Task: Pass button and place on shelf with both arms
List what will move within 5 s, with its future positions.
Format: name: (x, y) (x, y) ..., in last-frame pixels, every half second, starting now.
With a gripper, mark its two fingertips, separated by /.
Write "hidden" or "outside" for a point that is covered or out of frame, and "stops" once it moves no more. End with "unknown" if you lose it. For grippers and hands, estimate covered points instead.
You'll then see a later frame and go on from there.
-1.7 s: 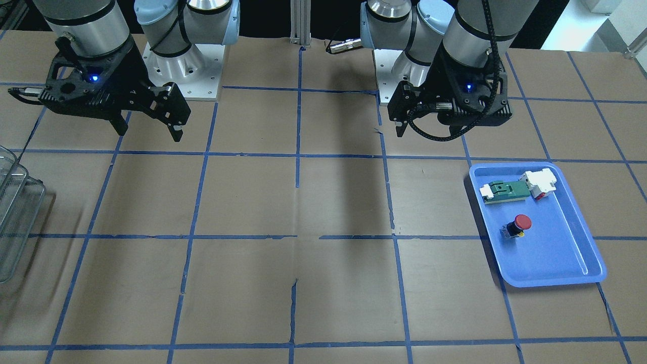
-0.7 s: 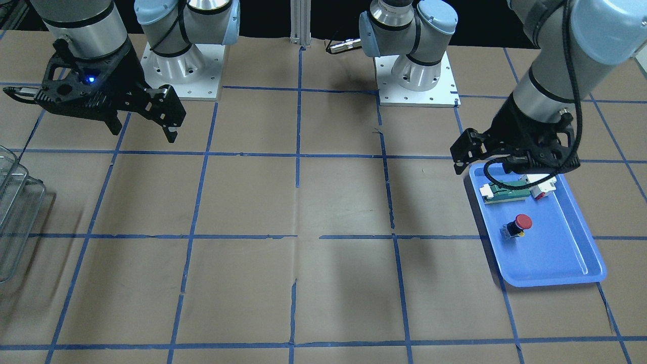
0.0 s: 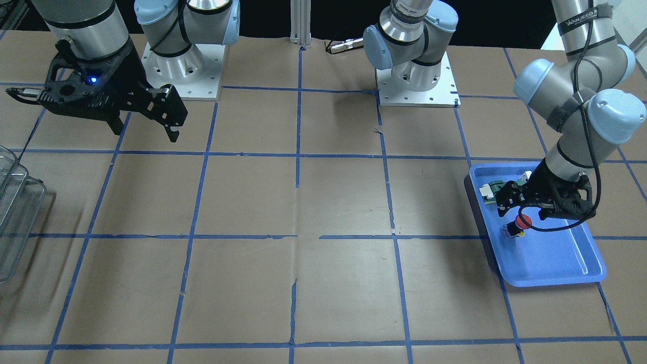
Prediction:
red push button: (519, 226) (519, 226) (519, 226) (511, 221) (439, 211) (354, 193) (265, 164) (227, 142) (193, 121) (177, 106) (173, 93)
robot's left gripper: (538, 217)/(500, 214) (533, 225)/(499, 222) (525, 228)/(508, 226) (521, 223)/(504, 220) (459, 215)/(442, 209) (352, 197)/(335, 193) (275, 162)/(260, 164) (231, 130)/(219, 136) (203, 117)/(191, 127) (190, 101)/(178, 112) (183, 80)/(171, 90)
robot's right gripper: (176, 137)/(125, 130) (176, 137)/(125, 130) (176, 137)/(125, 130) (176, 137)/(125, 131) (177, 136)/(126, 130) (184, 131)/(134, 135) (147, 118)/(94, 142) (134, 81)/(87, 120) (143, 41)/(107, 78) (151, 45)/(123, 80) (157, 52)/(133, 89)

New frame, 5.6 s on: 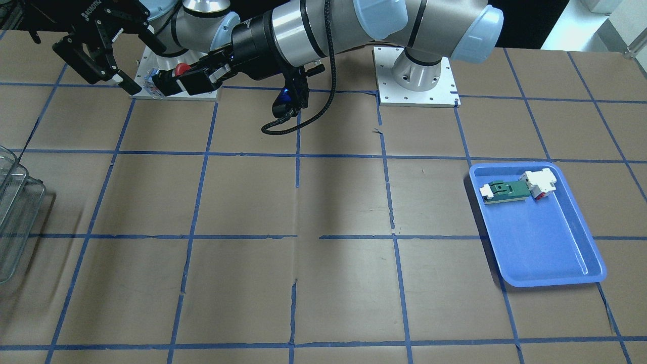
red push button: (167, 78) (167, 74) (167, 71) (167, 68) (168, 65) (147, 78) (88, 117) (29, 156) hidden hidden hidden
robot's left gripper: (182, 78)/(170, 88) (182, 74)/(170, 84) (182, 72)/(170, 82) (183, 72)/(171, 81) (185, 67)/(172, 76) (190, 62)/(171, 77) (210, 72)/(183, 90) (254, 130)/(229, 147) (300, 160)/(267, 172) (365, 142)/(318, 144) (420, 138)/(368, 133)
robot's right gripper: (166, 52)/(143, 89) (170, 57)/(148, 96) (181, 54)/(162, 92) (182, 60)/(166, 91) (179, 73)/(171, 86) (178, 73)/(171, 86) (152, 88)/(144, 101) (40, 146)/(27, 160) outside outside outside

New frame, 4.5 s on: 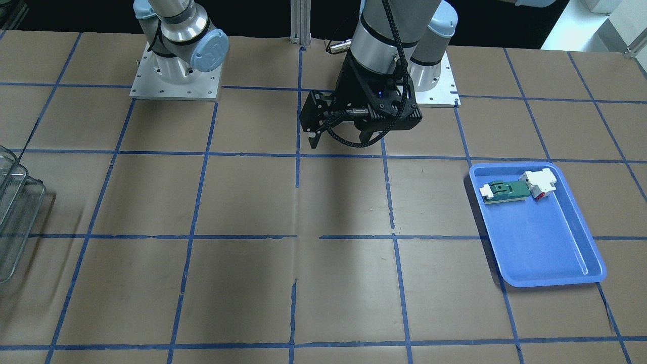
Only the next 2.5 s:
robot's left gripper: (361, 143)/(315, 145) (418, 138)/(367, 133) (434, 139)/(382, 131) (443, 144)/(391, 135) (455, 146)/(403, 140) (448, 146)/(397, 139)
robot's right gripper: outside outside outside (55, 147)/(2, 176) (130, 143)/(70, 155) (154, 132)/(97, 131)

